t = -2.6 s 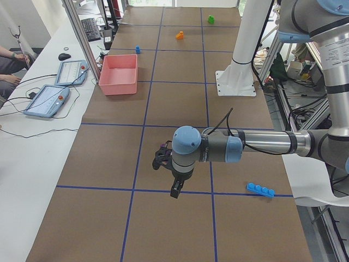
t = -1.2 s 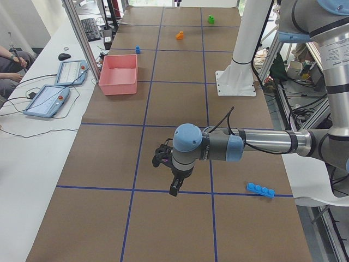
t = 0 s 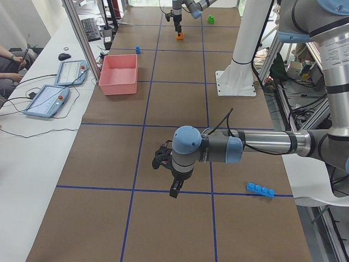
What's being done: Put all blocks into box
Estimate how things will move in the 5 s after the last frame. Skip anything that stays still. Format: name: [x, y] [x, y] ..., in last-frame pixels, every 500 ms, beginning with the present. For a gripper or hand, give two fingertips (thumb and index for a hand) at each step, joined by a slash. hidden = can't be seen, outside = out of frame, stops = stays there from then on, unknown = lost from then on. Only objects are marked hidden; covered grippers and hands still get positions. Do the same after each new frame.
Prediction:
orange block: [179, 36] [179, 36] [177, 35] [172, 35] [157, 40] [137, 48] [132, 54] [131, 60] [129, 65] stops
robot's left gripper: [175, 194]/[183, 175] [175, 194]/[183, 175] [175, 194]/[183, 176] [175, 194]/[183, 176] [175, 193]/[183, 175] [175, 192]/[183, 174] [175, 191]/[183, 173] [174, 191]/[183, 172] [169, 187]/[178, 169] [162, 179]/[173, 162] [163, 168]/[176, 154]
robot's right gripper: [180, 38]/[177, 33] [182, 38]/[181, 35] [183, 37]/[182, 35] [177, 36]/[176, 35] [161, 40]/[160, 39] [141, 50]/[141, 48] [130, 56]/[130, 53] [128, 57]/[129, 55] [127, 58]/[129, 51] [129, 51]/[130, 45] [141, 37]/[141, 32]

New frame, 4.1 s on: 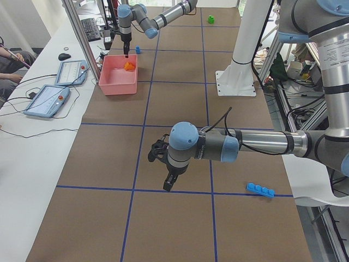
purple block: hidden hidden hidden [166, 154] [166, 154] [166, 154] [166, 154] [166, 150] [167, 143] [161, 127] [147, 104]
robot's left gripper: [166, 185]/[176, 168] [161, 176]/[172, 160] [164, 167]/[177, 154] [166, 163]/[180, 154] [160, 157]/[174, 148] [159, 153]/[171, 145] [158, 153]/[170, 145] [160, 153]/[169, 148] [162, 147]/[166, 144] [159, 121]/[160, 116] [143, 93]/[143, 88]
robot's right gripper: [127, 57]/[128, 50] [131, 49]/[132, 43] [145, 34]/[145, 29] [166, 20]/[164, 15] [172, 16]/[170, 11] stops

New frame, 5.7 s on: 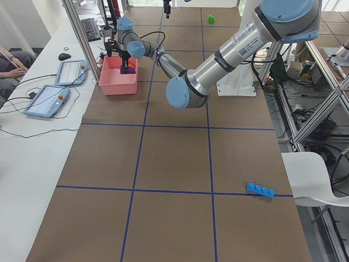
small blue block: hidden hidden hidden hidden [137, 50] [137, 50] [136, 50] [131, 51] [125, 51] [125, 57] [129, 68]
person's left hand: [23, 66]/[27, 70] [21, 65]/[24, 70] [19, 65]/[20, 70] [20, 65]/[21, 70] [23, 66]/[27, 69] [23, 66]/[27, 70] [23, 66]/[27, 70] [23, 66]/[26, 70] [22, 66]/[25, 70] [21, 66]/[24, 70] [20, 65]/[21, 70]
robot's left gripper: [122, 74]/[121, 70] [122, 77]/[121, 73] [129, 75]/[129, 66] [137, 88]/[140, 78] [147, 100]/[152, 89] [148, 100]/[153, 90] [148, 101]/[153, 90] [149, 102]/[154, 92] [153, 108]/[159, 97] stops
robot's right gripper: [167, 19]/[165, 14] [165, 21]/[163, 15] [157, 24]/[155, 19] [145, 31]/[144, 25] [140, 42]/[139, 37] [139, 51]/[139, 45] [138, 51]/[138, 48] [130, 45]/[131, 43] [122, 45]/[123, 43] [125, 59]/[126, 56] [128, 64]/[128, 60]

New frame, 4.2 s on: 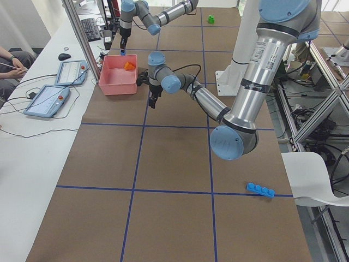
small blue block: [123, 52] [127, 63] [131, 73] stops
robot's left gripper: [153, 108]/[159, 98] [153, 108]/[159, 98] [153, 109]/[159, 98] [160, 119]/[166, 108] [178, 144]/[184, 133] [204, 173]/[210, 159] [223, 191]/[228, 175] [232, 195]/[237, 179] [234, 194]/[240, 179] [240, 194]/[245, 179] [243, 195]/[248, 180]
robot's right gripper: [123, 52]/[124, 49] [127, 62]/[128, 59] [128, 65]/[129, 58] [130, 56]/[132, 49] [143, 41]/[143, 35] [154, 28]/[153, 23] [160, 24]/[159, 19] [164, 24]/[163, 19] stops

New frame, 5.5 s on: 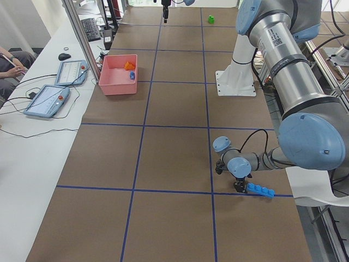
long blue block: [260, 191] [262, 193] [263, 195] hidden hidden hidden hidden [154, 74] [138, 68] [124, 64] [122, 71]
robot's left gripper: [246, 194]/[251, 180] [250, 196]/[252, 188] [253, 188]/[254, 183] [251, 163]/[252, 157] [232, 138]/[231, 132] [200, 118]/[199, 113] [175, 102]/[175, 96] [151, 78]/[151, 73] [129, 60]/[128, 56] [118, 66]/[117, 63] [121, 70]/[120, 66]

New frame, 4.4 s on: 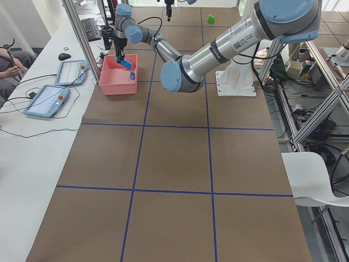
long blue block: [124, 63] [122, 69] [120, 76] [119, 79] stops
person's left hand: [22, 67]/[25, 71] [22, 67]/[25, 71] [22, 67]/[25, 71] [22, 66]/[26, 71] [22, 65]/[26, 70] [22, 65]/[26, 70] [22, 65]/[26, 70] [23, 65]/[26, 70] [23, 65]/[26, 69] [17, 63]/[21, 67] [13, 61]/[16, 65]
robot's left gripper: [119, 63]/[118, 59] [120, 71]/[118, 67] [126, 69]/[123, 61] [133, 71]/[131, 62] [148, 94]/[152, 85] [151, 112]/[158, 104] [146, 126]/[157, 116] [145, 126]/[156, 117] [145, 124]/[156, 115] stops
robot's right gripper: [169, 22]/[168, 16] [169, 22]/[168, 16] [169, 22]/[168, 16] [171, 17]/[170, 12] [181, 11]/[178, 6] [195, 10]/[192, 5] [207, 10]/[206, 5] [210, 12]/[212, 8] [212, 13]/[215, 10] [211, 17]/[213, 13] [211, 19]/[213, 15]

